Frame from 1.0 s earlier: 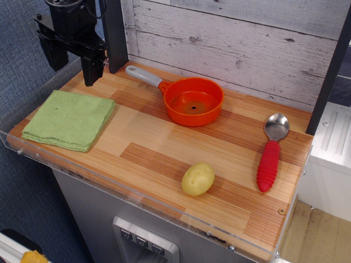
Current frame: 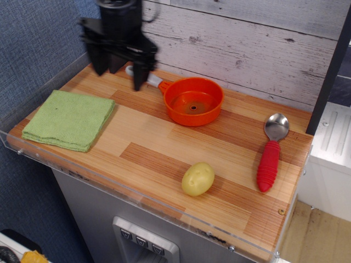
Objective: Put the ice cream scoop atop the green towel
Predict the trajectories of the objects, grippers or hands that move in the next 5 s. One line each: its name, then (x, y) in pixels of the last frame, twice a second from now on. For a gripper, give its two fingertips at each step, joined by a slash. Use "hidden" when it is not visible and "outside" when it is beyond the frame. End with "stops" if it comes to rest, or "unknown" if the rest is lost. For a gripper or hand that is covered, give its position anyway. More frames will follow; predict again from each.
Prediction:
red-handled metal scoop: (272, 152) (272, 152) (272, 152) (272, 152) (272, 152) (268, 150) (267, 147) (241, 127) (180, 120) (119, 108) (77, 114)
black robot gripper: (100, 74)/(137, 89) (170, 93)/(211, 108) (230, 118)/(272, 134) (247, 142)/(288, 158) (250, 150)/(290, 167) (257, 153)/(279, 161) (256, 150)/(277, 158) (229, 129)/(252, 135) (168, 121)/(191, 125) (108, 112)/(131, 111) (67, 121)/(90, 117)

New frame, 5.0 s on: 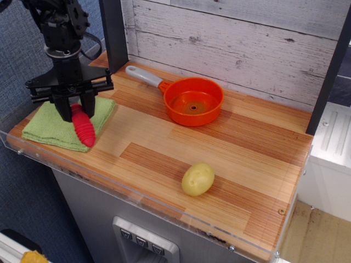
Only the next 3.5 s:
black robot gripper: (67, 121)/(90, 117) (66, 123)/(88, 122) (64, 122)/(87, 121) (59, 116)/(90, 116) (53, 104)/(93, 106) (71, 83)/(108, 95) (83, 79)/(122, 94) (130, 61)/(168, 77)

